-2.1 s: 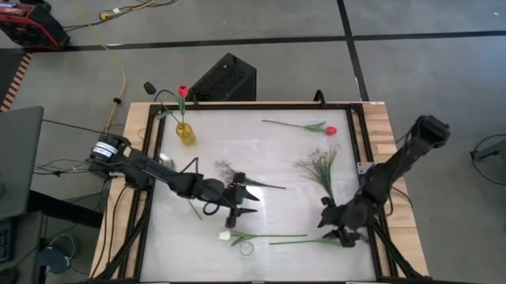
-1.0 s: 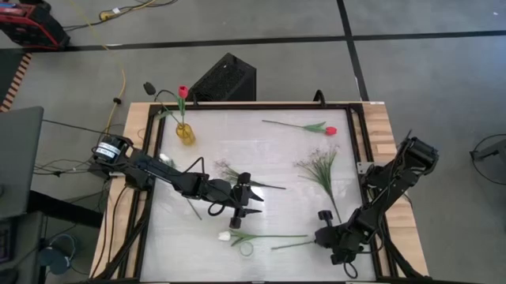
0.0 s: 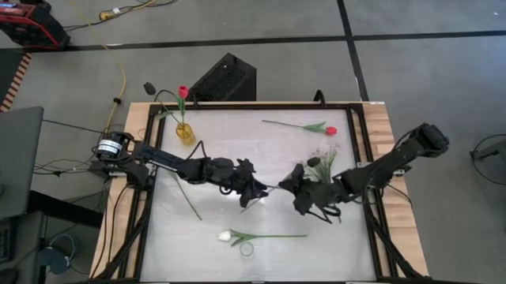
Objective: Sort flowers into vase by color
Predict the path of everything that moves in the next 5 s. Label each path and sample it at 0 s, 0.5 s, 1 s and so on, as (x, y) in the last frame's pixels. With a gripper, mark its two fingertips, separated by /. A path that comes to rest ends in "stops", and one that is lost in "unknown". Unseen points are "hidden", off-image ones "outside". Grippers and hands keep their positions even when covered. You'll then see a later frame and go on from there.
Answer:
black tulip: (283, 183) (277, 181) (274, 181) (271, 182) (270, 163) (231, 135) (208, 115) (189, 105) (186, 100) (186, 97) (184, 96)
robot's left gripper: (267, 189)/(268, 194) (267, 187)/(268, 192) (265, 188)/(265, 189) (266, 187)/(266, 187) (265, 172)/(265, 172) (231, 134)/(231, 134) (211, 119)/(211, 119) (190, 109)/(190, 109) (187, 103)/(187, 103) stops
robot's right gripper: (279, 184)/(279, 184) (274, 183)/(274, 182) (266, 186)/(266, 186) (266, 187)/(265, 186) (281, 200)/(279, 191) (295, 199)/(293, 191) (292, 196)/(291, 189) stops

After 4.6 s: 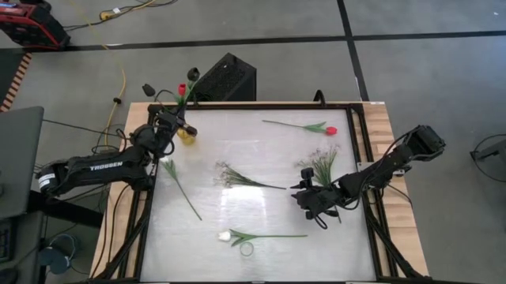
black tulip: (187, 96) (183, 96) (184, 102) (185, 111) stops
robot's left gripper: (186, 102)/(186, 102) (182, 102)/(182, 102) (182, 108)/(187, 110) (186, 117)/(196, 123) (197, 136)/(205, 143) (211, 157)/(215, 167) (217, 166)/(220, 174) (221, 170)/(225, 179) stops
robot's right gripper: (292, 195)/(291, 187) (293, 194)/(292, 187) (293, 194)/(292, 187) (295, 193)/(294, 185) (297, 177)/(298, 169) (299, 153)/(301, 146) (293, 133)/(295, 126) (293, 136)/(294, 131) (293, 125)/(293, 124) (295, 133)/(296, 125) (296, 133)/(296, 133)

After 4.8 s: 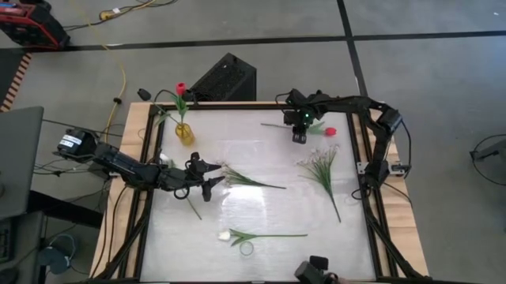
red tulip: (304, 129) (289, 141) (275, 153) (260, 166) (261, 170) (261, 171) (253, 163) (230, 142) (208, 122) (190, 108) (178, 105)
robot's left gripper: (222, 167)/(225, 176) (222, 169)/(226, 176) (227, 178)/(229, 181) (250, 185)/(251, 190) (255, 184)/(257, 189) (254, 186)/(255, 189) (255, 182)/(255, 182) (241, 150)/(241, 150) (211, 123)/(211, 123) (188, 109)/(188, 109) (183, 104)/(183, 104)
robot's right gripper: (297, 134)/(298, 130) (286, 142)/(286, 142) (270, 171)/(270, 171) (253, 173)/(253, 173) (255, 181)/(255, 181) (255, 183)/(254, 183) (258, 187)/(254, 186) (278, 172)/(276, 164) (294, 169)/(294, 159) (295, 171)/(295, 161) (293, 173)/(294, 163)

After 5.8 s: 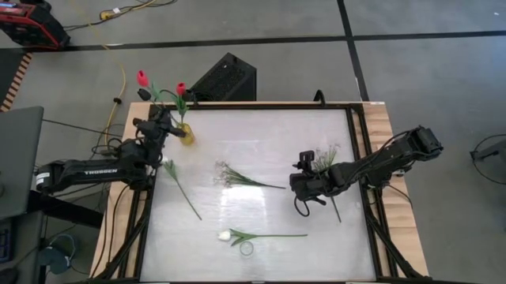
red tulip: (160, 100) (162, 99) (170, 107) (178, 119) (181, 121) stops
white daisy sprig: (323, 175) (323, 175) (323, 175) (323, 175) (323, 175) (323, 175) (323, 175) (323, 175) (308, 187) (282, 207) (259, 224)
robot's left gripper: (168, 106)/(168, 106) (171, 105)/(171, 105) (173, 108)/(176, 109) (172, 114)/(182, 118) (178, 125)/(189, 130) (199, 149)/(205, 156) (213, 173)/(214, 182) (237, 184)/(238, 195) (243, 187)/(244, 198) stops
robot's right gripper: (294, 174)/(294, 165) (292, 174)/(292, 164) (293, 176)/(292, 166) (297, 175)/(296, 166) (294, 180)/(293, 170) (298, 188)/(297, 178) (334, 195)/(339, 186) (332, 199)/(339, 191) (328, 198)/(330, 195) (286, 193)/(286, 193) (259, 236)/(259, 236)

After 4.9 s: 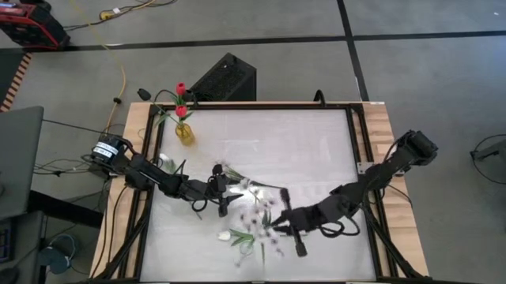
white daisy sprig: (261, 222) (251, 229) (244, 227) (251, 234) stops
white daisy sprig: (244, 179) (244, 179) (244, 179) (244, 179) (244, 179) (244, 179) (247, 176) (262, 163) (282, 162) (304, 226) (285, 247)
robot's right gripper: (262, 229)/(262, 229) (248, 241)/(248, 241) (243, 240)/(242, 234) (273, 240)/(268, 226) (288, 192)/(288, 179) (259, 184)/(261, 173) (254, 185)/(256, 176) (271, 176)/(271, 175) (291, 172)/(291, 171) (294, 227)/(294, 226) (274, 253)/(274, 252)

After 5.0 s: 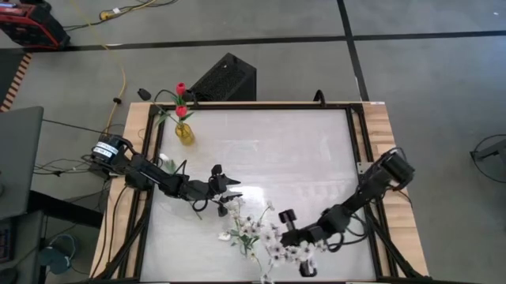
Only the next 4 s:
white daisy sprig: (285, 247) (261, 246) (244, 246) (242, 251) (247, 250) stops
robot's left gripper: (241, 183)/(243, 194) (241, 184)/(243, 195) (241, 186)/(243, 197) (241, 186)/(243, 197) (241, 186)/(243, 197) (241, 188)/(243, 198) (220, 187)/(223, 196) stops
robot's right gripper: (274, 253)/(274, 252) (253, 255)/(252, 255) (244, 256)/(244, 255) (241, 257)/(240, 250) (260, 257)/(255, 240) (302, 240)/(298, 224) (281, 233)/(280, 219) (274, 242)/(273, 230) (285, 231)/(285, 230)

